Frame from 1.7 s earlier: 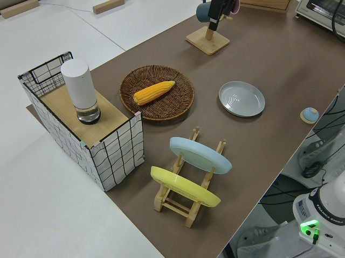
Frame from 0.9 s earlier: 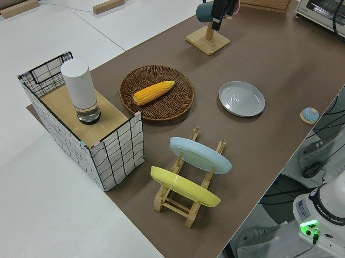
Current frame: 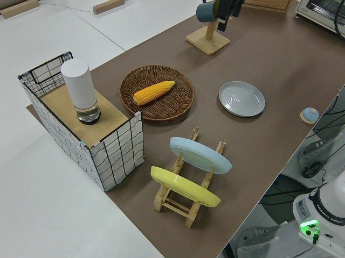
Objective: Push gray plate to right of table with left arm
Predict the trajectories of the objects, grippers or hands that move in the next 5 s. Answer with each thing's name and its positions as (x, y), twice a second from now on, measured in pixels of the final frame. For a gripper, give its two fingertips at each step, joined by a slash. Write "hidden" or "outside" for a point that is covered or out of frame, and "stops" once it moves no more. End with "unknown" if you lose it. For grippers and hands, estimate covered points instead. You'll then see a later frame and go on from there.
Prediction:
black robot gripper: (221, 31)/(234, 17) (221, 53)/(233, 38) (221, 75)/(232, 59) (222, 94)/(233, 78) (224, 111)/(234, 95) (227, 117)/(237, 101) (231, 118)/(240, 103) (235, 120)/(243, 105) (236, 118)/(241, 109) (238, 116)/(239, 113) (240, 114)/(242, 111)

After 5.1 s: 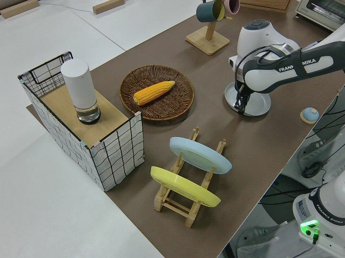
gray plate: (248, 98) (256, 92) (265, 86) (273, 82) (279, 77) (283, 72) (286, 68) (287, 65) stops
black robot gripper: (240, 114)/(242, 111) (251, 107)/(252, 105) (260, 101)/(262, 99) (270, 97)/(272, 95) (277, 92)/(278, 90) (281, 87)/(283, 84) (284, 83)/(285, 81) (286, 80)/(287, 78) (287, 77)/(290, 74) (288, 77)/(293, 69) (285, 74)/(292, 62)

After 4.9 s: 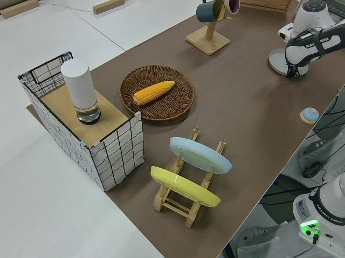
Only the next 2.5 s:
black robot gripper: (288, 77)/(296, 66) (275, 64)/(281, 51) (255, 61)/(263, 47) (233, 62)/(244, 48) (225, 52)/(240, 38) (225, 36)/(242, 23)

